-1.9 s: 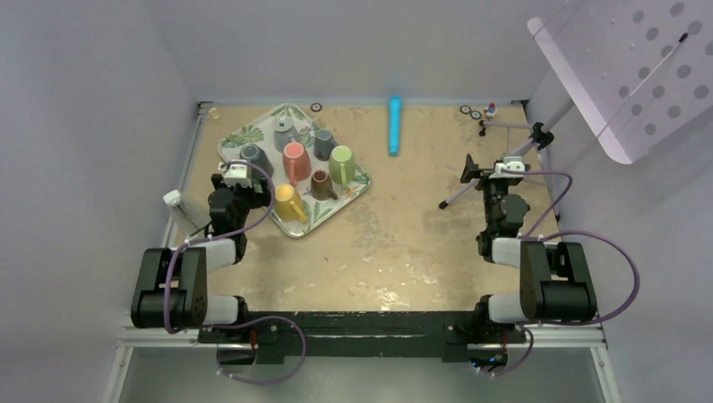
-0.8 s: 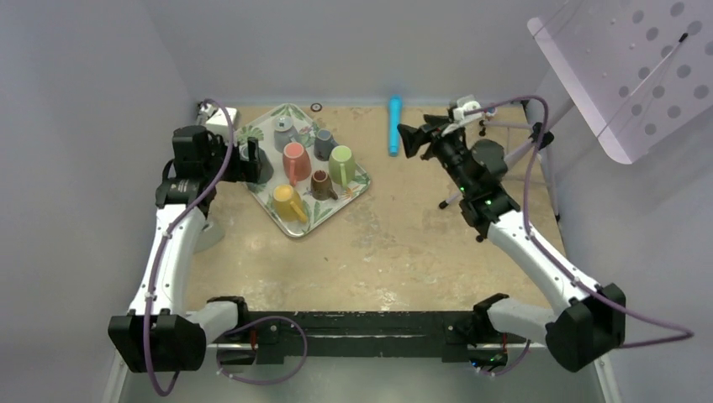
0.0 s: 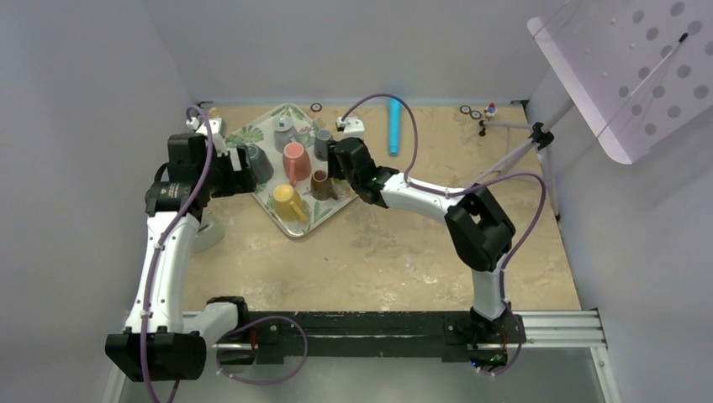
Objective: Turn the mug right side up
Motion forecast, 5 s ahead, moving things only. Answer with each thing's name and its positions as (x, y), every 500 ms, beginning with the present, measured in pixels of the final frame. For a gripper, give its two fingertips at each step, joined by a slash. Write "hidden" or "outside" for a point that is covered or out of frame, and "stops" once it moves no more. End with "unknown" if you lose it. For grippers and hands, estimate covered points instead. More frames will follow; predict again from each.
light green mug: hidden hidden (342, 165) (355, 130) (339, 117) (319, 116) (305, 130) (279, 169) (252, 222) (246, 245) (247, 240)
robot's left gripper: (224, 184)/(256, 179) (226, 184)/(257, 179) (230, 184)/(258, 180) (259, 179)/(282, 176) (291, 146)/(304, 142) (302, 134)/(310, 130) (306, 132)/(307, 132) (280, 176)/(281, 176) (248, 245)/(248, 246) (248, 253)/(249, 254) (253, 222)/(264, 239)
robot's right gripper: (331, 161)/(345, 159) (335, 165)/(348, 163) (343, 169)/(343, 169) (363, 146)/(364, 146) (347, 126)/(348, 126) (329, 137)/(330, 137) (320, 143)/(322, 144) (319, 163)/(331, 161) (332, 163)/(349, 159) (335, 167)/(353, 163) (336, 166)/(355, 161)

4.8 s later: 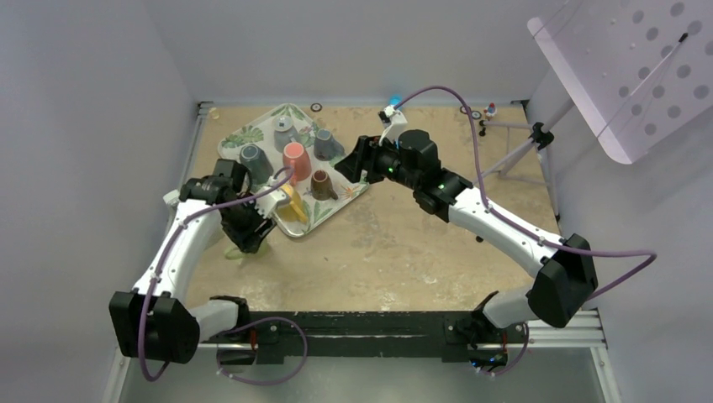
yellow mug: (289, 203) (289, 203) (288, 203) (286, 203) (284, 206) (305, 194) (324, 183) (336, 173) (371, 165) (411, 209) (422, 223)
robot's left gripper: (245, 237)/(257, 251) (287, 205)/(292, 225) (305, 194)/(301, 218) (304, 204)/(300, 216) (302, 204)/(302, 208) (321, 183)/(323, 186) (331, 157)/(333, 159) (338, 147)/(339, 149) (314, 146)/(332, 160) (314, 166)/(322, 179) (325, 178)/(328, 196)
robot's right gripper: (336, 166)/(354, 162) (348, 157)/(368, 153) (356, 161)/(376, 159) (353, 168)/(372, 167) (355, 168)/(375, 167) (350, 175)/(368, 165) (343, 186)/(352, 175) (332, 184)/(332, 183) (367, 175)/(368, 174) (410, 229)/(412, 228) (405, 228)/(413, 226)

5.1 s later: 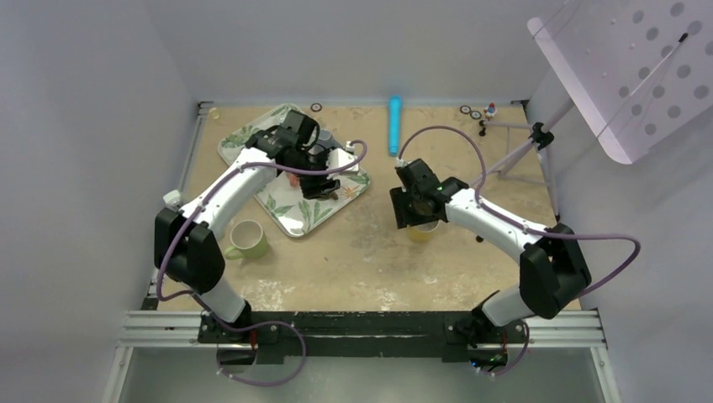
small brown mug: (322, 185) hidden hidden hidden (326, 179) (344, 171) (352, 161) (364, 170) (366, 215) (367, 230) (368, 235)
robot's left gripper: (329, 179)/(330, 197) (339, 185)/(334, 200) (338, 186)/(333, 198) (332, 192)/(332, 193) (341, 165)/(342, 166) (362, 153)/(363, 154) (372, 142)/(372, 142) (353, 138)/(370, 152) (306, 143)/(331, 158) (290, 158)/(311, 170) (288, 169)/(304, 178)
robot's right gripper: (399, 224)/(415, 220) (409, 199)/(434, 196) (411, 206)/(436, 202) (412, 204)/(436, 200) (398, 191)/(427, 185) (364, 176)/(384, 168) (357, 167)/(362, 164) (368, 166)/(368, 166) (365, 222)/(366, 222) (364, 247)/(364, 246) (350, 243)/(363, 233)

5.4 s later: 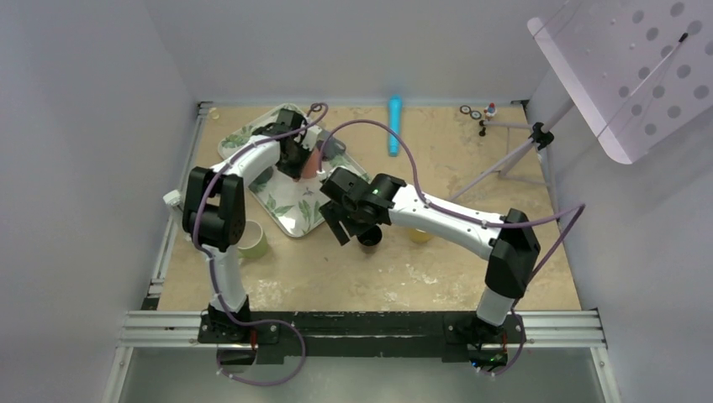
pink mug: (305, 163) (320, 154) (332, 139) (330, 134) (322, 128) (308, 132) (293, 149) (305, 160) (319, 171) (330, 173) (334, 174)
robot's left gripper: (296, 177)/(299, 179) (309, 168)/(312, 169) (332, 160)/(334, 161) (333, 159)/(334, 160) (329, 152)/(330, 152) (317, 142)/(319, 143) (289, 173)/(290, 175) (288, 174)/(287, 176) (306, 175)/(305, 177) (316, 172)/(314, 174) (320, 174)/(319, 176)
robot's right gripper: (343, 236)/(366, 221) (349, 196)/(375, 189) (346, 148)/(362, 142) (355, 142)/(369, 139) (360, 156)/(380, 155) (352, 158)/(374, 155) (378, 145)/(407, 145) (373, 151)/(401, 149) (340, 129)/(367, 125) (322, 142)/(339, 119) (321, 155)/(332, 134)

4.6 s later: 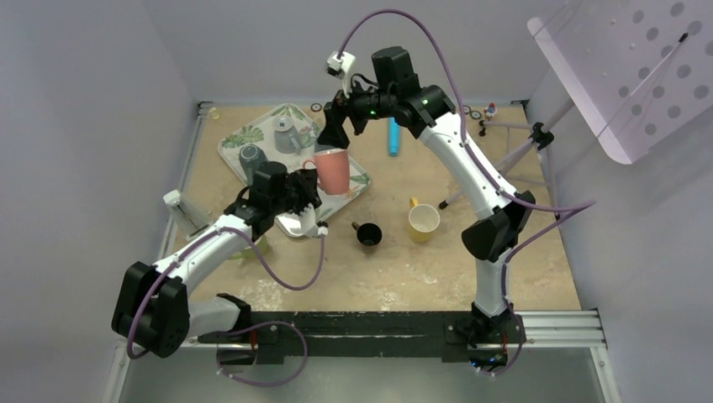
pink mug: (332, 171) (335, 175) (337, 184) (340, 195) (337, 180) (337, 171) (346, 165) (392, 153) (439, 172) (480, 223) (522, 219)
robot's left gripper: (317, 172)/(316, 173) (321, 174)/(319, 176) (322, 178)/(321, 180) (323, 188)/(322, 190) (322, 166)/(315, 173) (321, 160)/(312, 170) (317, 156)/(308, 167) (289, 146)/(290, 167) (253, 172)/(275, 186) (230, 173)/(255, 181) (234, 182)/(258, 188)
robot's right gripper: (319, 140)/(333, 115) (321, 160)/(332, 141) (323, 179)/(330, 166) (326, 189)/(327, 187) (327, 179)/(328, 177) (327, 172)/(329, 170) (334, 167)/(335, 166) (361, 151)/(363, 150) (433, 163)/(436, 163) (471, 212)/(473, 213) (522, 205)/(525, 207)

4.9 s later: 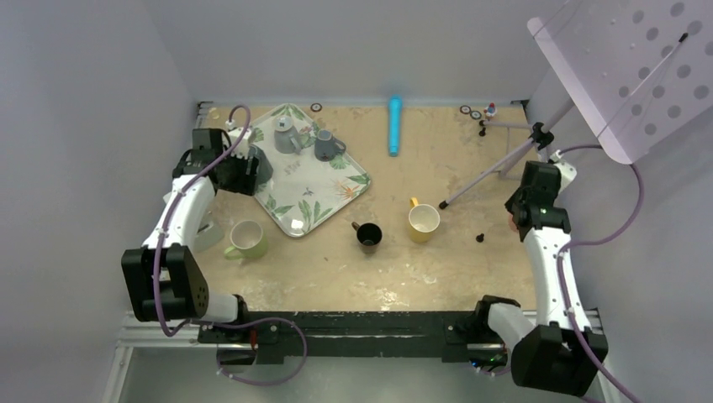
large dark grey-teal mug: (256, 164) (256, 164) (256, 164) (256, 164) (261, 164) (276, 156) (291, 146) (304, 139) (316, 144) (347, 146) (387, 221)
robot's left gripper: (233, 182)/(257, 188) (239, 182)/(260, 186) (240, 169)/(257, 173) (244, 175)/(256, 178) (251, 176)/(254, 177) (269, 167)/(272, 167) (285, 164)/(287, 163) (298, 155)/(300, 154) (313, 157)/(314, 156) (291, 166)/(312, 168) (267, 147)/(295, 152)
robot's right gripper: (519, 204)/(521, 205) (515, 214)/(517, 216) (510, 205)/(523, 216) (516, 187)/(534, 200) (507, 180)/(537, 200) (433, 165)/(461, 173) (371, 147)/(393, 151) (311, 145)/(325, 150) (309, 140)/(311, 141) (329, 143)/(332, 143) (368, 210)/(372, 209)

